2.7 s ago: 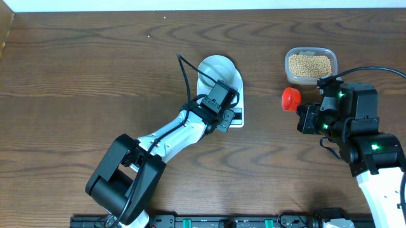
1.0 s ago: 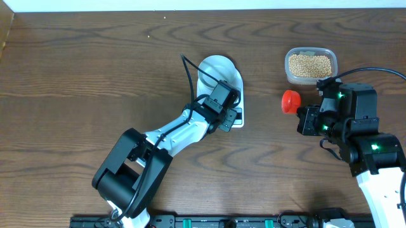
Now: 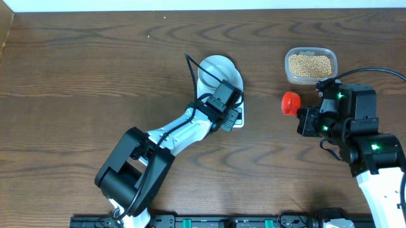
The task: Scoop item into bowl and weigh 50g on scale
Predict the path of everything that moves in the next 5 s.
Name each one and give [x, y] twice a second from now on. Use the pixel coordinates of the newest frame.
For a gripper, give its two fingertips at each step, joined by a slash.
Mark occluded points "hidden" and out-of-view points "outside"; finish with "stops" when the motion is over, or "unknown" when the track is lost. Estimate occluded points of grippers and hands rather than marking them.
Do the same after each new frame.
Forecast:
red measuring scoop: [294, 105] [294, 105] [294, 104] [294, 104] [294, 105] [294, 106] [294, 106] [294, 106] [294, 107] [303, 106] hidden
robot's left gripper: [225, 113]/[226, 114] [225, 84]/[227, 85] [204, 93]/[205, 93] [202, 97]/[203, 98] [206, 101]/[207, 102] [200, 102]/[210, 107] [195, 102]/[213, 110] [190, 100]/[218, 112] stops
robot's right gripper: [299, 112]/[299, 112] [299, 111]/[299, 111] [299, 111]/[299, 111] [299, 111]/[299, 111] [299, 111]/[299, 111] [299, 112]/[299, 112] [299, 112]/[299, 112] [299, 112]/[299, 112] [299, 112]/[299, 112] [303, 116]/[303, 116] [309, 101]/[309, 101]

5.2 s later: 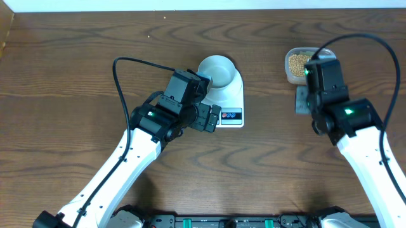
red measuring scoop: hidden hidden hidden [325, 64] [320, 65] [317, 66] [313, 67] [313, 67] [319, 65] [319, 63] [313, 61]
robot's right gripper: [313, 89]/[313, 89] [314, 72]/[314, 72] [324, 69]/[324, 69] [319, 75]/[319, 75] [313, 76]/[313, 76] [310, 77]/[310, 77] [313, 76]/[313, 76] [314, 75]/[314, 75] [330, 75]/[330, 75] [330, 72]/[330, 72] [324, 73]/[324, 73]

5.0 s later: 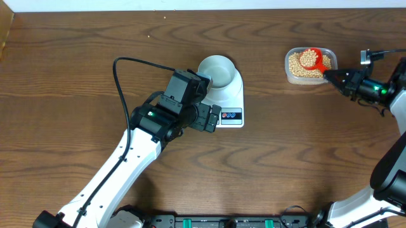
red measuring scoop: [313, 61] [287, 63] [263, 65] [240, 67] [222, 69] [224, 67] [225, 65] [224, 65] stops
robot's right gripper: [324, 73]/[324, 73] [299, 74]/[299, 74] [272, 76]/[272, 76] [244, 75]/[244, 75] [229, 79]/[229, 79] [229, 78]/[229, 78] [231, 75]/[231, 75] [229, 76]/[229, 76] stops

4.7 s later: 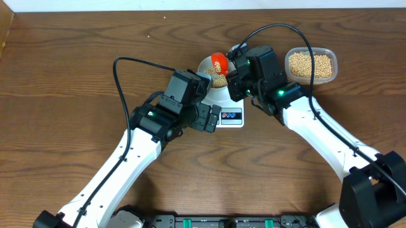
red measuring scoop: [221, 66] [221, 66] [222, 65] [222, 65] [219, 65] [217, 66] [226, 59] [265, 48] [317, 59] [320, 60] [320, 56]
robot's right gripper: [228, 77]/[228, 77] [228, 77]/[228, 77] [229, 77]/[229, 77] [230, 77]/[230, 77] [228, 77]/[228, 77] [228, 78]/[228, 78] [229, 78]/[229, 78] [281, 63]/[281, 63] [319, 72]/[319, 72] [323, 79]/[323, 79] [322, 68]/[322, 68]

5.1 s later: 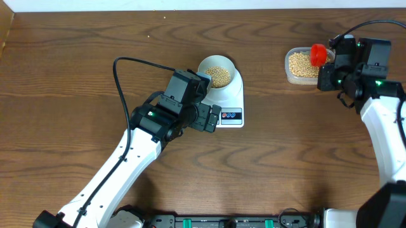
red measuring scoop: [320, 58] [311, 66] [306, 66] [325, 62] [292, 60] [258, 57] [233, 57] [221, 61] [216, 61] [216, 58] [253, 46]
robot's right gripper: [322, 70]/[322, 70] [314, 75]/[314, 75] [311, 76]/[311, 76] [334, 73]/[334, 73] [323, 69]/[323, 69] [276, 61]/[276, 61] [237, 71]/[237, 71] [230, 75]/[230, 75] [227, 73]/[227, 73] [228, 72]/[228, 72] [253, 59]/[253, 59]

